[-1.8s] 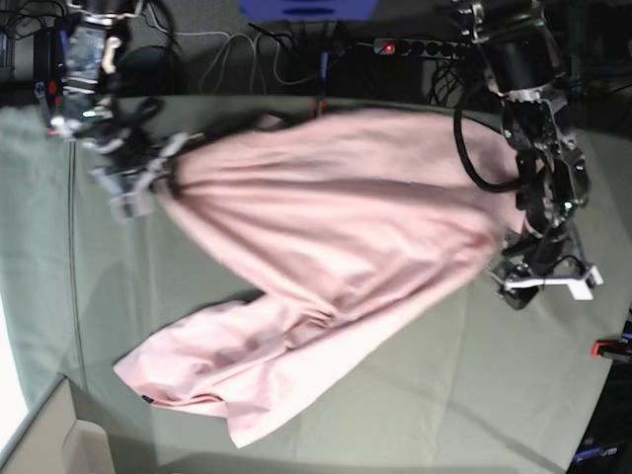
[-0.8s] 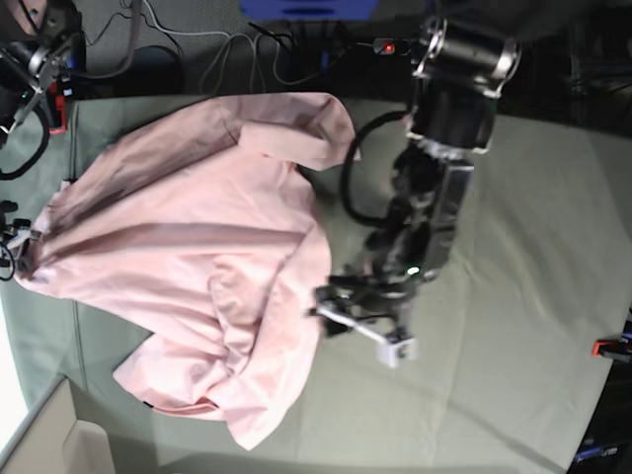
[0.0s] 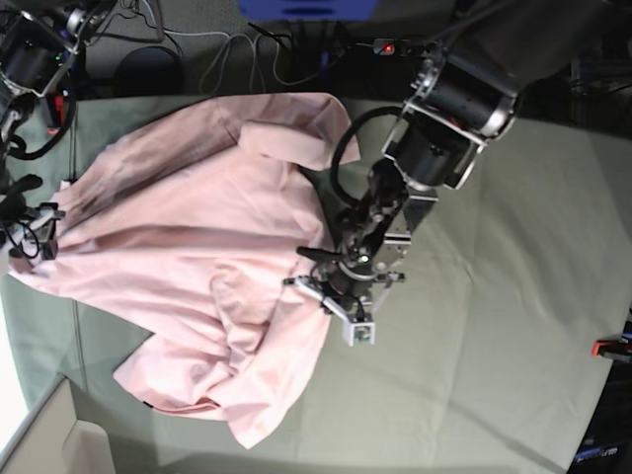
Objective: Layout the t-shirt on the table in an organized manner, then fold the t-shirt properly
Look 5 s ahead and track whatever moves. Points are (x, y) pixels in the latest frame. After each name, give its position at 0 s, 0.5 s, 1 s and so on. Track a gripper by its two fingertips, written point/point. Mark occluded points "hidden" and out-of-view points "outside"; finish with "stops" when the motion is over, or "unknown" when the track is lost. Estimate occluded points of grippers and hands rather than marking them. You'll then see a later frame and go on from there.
pink t-shirt: (205, 252) (252, 252) (308, 246) (302, 245) (302, 245) (302, 245) (304, 242) (353, 245) (355, 244) (358, 245) (361, 248)
robot's left gripper: (332, 305)/(331, 305) (443, 314)/(442, 314) (495, 189)/(480, 200) (461, 316)/(432, 332) (413, 316)/(381, 325) (417, 303)/(399, 308) (437, 332)/(434, 333) (553, 307)/(551, 309) (581, 284)/(553, 316) (572, 223)/(548, 256) (574, 209)/(548, 240)
robot's right gripper: (52, 252)/(24, 249) (69, 248)/(41, 245) (89, 244)/(60, 241) (110, 225)/(78, 226) (113, 208)/(82, 210) (113, 211)/(82, 212) (117, 212)/(85, 214) (191, 193)/(157, 204) (272, 151)/(239, 172) (258, 163)/(227, 180) (234, 188)/(205, 202)

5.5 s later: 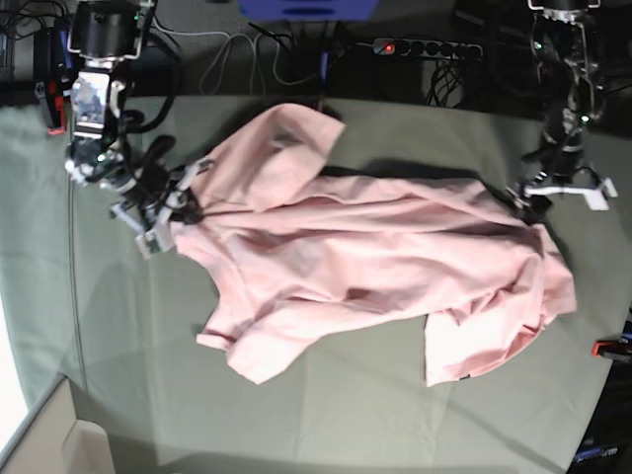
pink t-shirt: (363, 251) (353, 265) (342, 278) (333, 290) (336, 286) (340, 282) (340, 282) (340, 282) (343, 282) (349, 280) (356, 276)
robot's left gripper: (556, 191)/(528, 220) (520, 224)/(503, 241) (518, 273)/(516, 275) (530, 289)/(528, 290) (526, 278)/(510, 292) (570, 223)/(548, 250) (565, 205)/(544, 232) (546, 241)/(517, 261) (535, 259)/(534, 260) (617, 270)/(615, 271) (614, 252)/(613, 253)
robot's right gripper: (197, 215)/(195, 216) (176, 228)/(174, 229) (151, 260)/(149, 261) (141, 294)/(139, 294) (124, 288)/(92, 290) (206, 217)/(170, 227) (211, 210)/(175, 219) (210, 199)/(174, 209) (209, 205)/(173, 215) (203, 210)/(167, 220) (221, 194)/(195, 200)

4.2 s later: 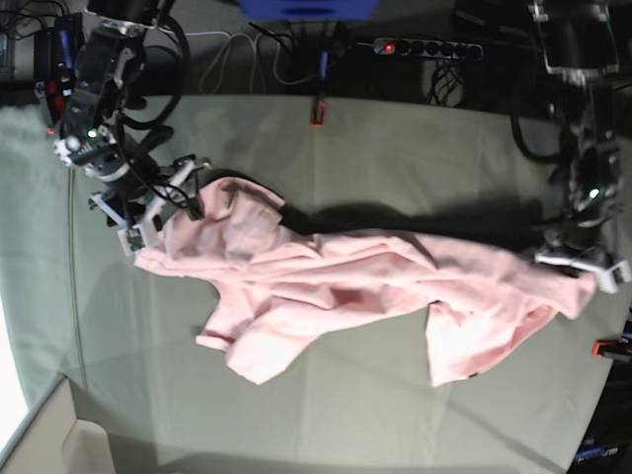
pink t-shirt: (346, 282) (353, 278) (359, 275) (348, 341) (306, 403) (277, 436) (306, 354) (311, 319) (307, 316) stops
robot's left gripper: (568, 271)/(566, 272) (617, 261)/(615, 262) (616, 258)/(614, 259) (601, 372)/(599, 373) outside outside (556, 315)/(555, 316) (510, 226)/(509, 229) (538, 235)/(529, 269) (486, 270)/(468, 304) (472, 265)/(457, 302)
robot's right gripper: (199, 213)/(163, 223) (220, 194)/(186, 202) (197, 203)/(195, 204) (54, 370)/(52, 370) outside outside (84, 351)/(83, 352) (84, 264)/(82, 264) (79, 229)/(74, 230) (88, 229)/(69, 230) (88, 229)/(69, 231)

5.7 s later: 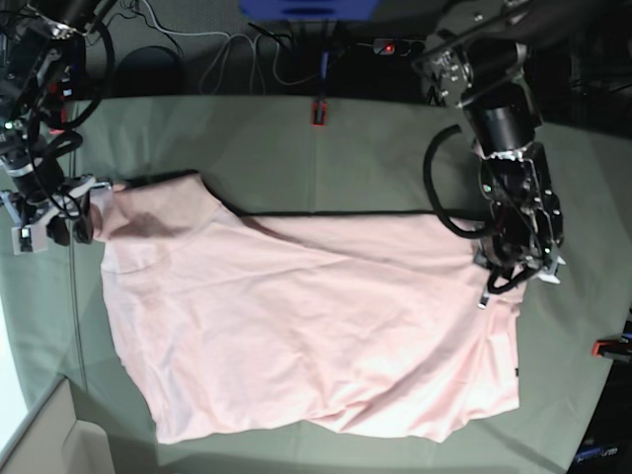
robot's left gripper: (487, 256)/(486, 257) (519, 279)/(519, 279) (544, 254)/(534, 282) (537, 226)/(532, 239) (548, 243)/(548, 243) (556, 242)/(547, 271) (537, 238)/(529, 263) (550, 261)/(549, 262) (550, 197)/(549, 199) (532, 167)/(523, 185) (552, 190)/(539, 222)
robot's right gripper: (87, 236)/(68, 238) (88, 235)/(69, 237) (99, 231)/(79, 232) (98, 231)/(79, 232) (98, 231)/(79, 232) (103, 231)/(83, 232) (102, 230)/(83, 231) (105, 230)/(86, 231) (108, 220)/(89, 221) stops

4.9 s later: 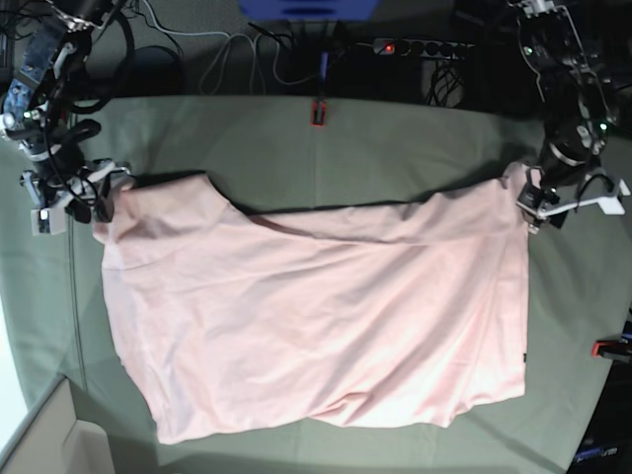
robot's left gripper: (549, 189)/(535, 221) (562, 185)/(552, 217) (551, 197)/(539, 220) (537, 218)/(533, 223) (534, 210)/(534, 211) (520, 189)/(519, 190) (519, 229)/(519, 229) (488, 308)/(468, 301) (478, 282)/(463, 269) (491, 280)/(451, 251) (468, 252)/(443, 220)

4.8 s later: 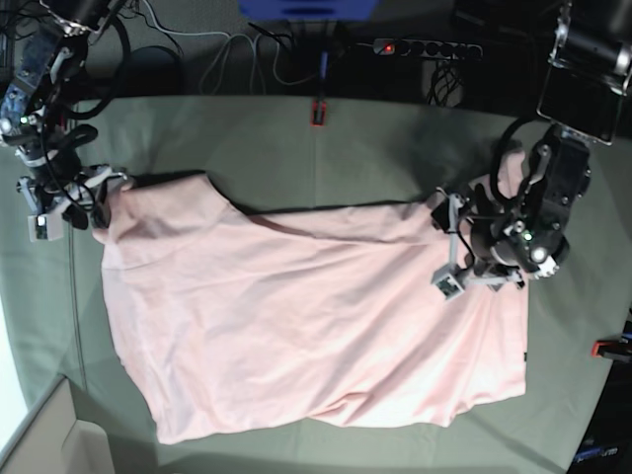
pink t-shirt: (314, 306) (315, 305) (315, 304) (318, 297) (320, 293) (322, 291) (324, 288) (324, 288) (324, 288) (325, 287) (326, 283)
robot's left gripper: (466, 252)/(440, 220) (469, 231)/(446, 201) (457, 213)/(456, 211) (459, 194)/(458, 192) (463, 162)/(443, 132) (451, 111)/(446, 105) (417, 84)/(416, 82) (541, 169)/(506, 152) (494, 185)/(456, 166) (507, 156)/(470, 140) (490, 110)/(469, 100)

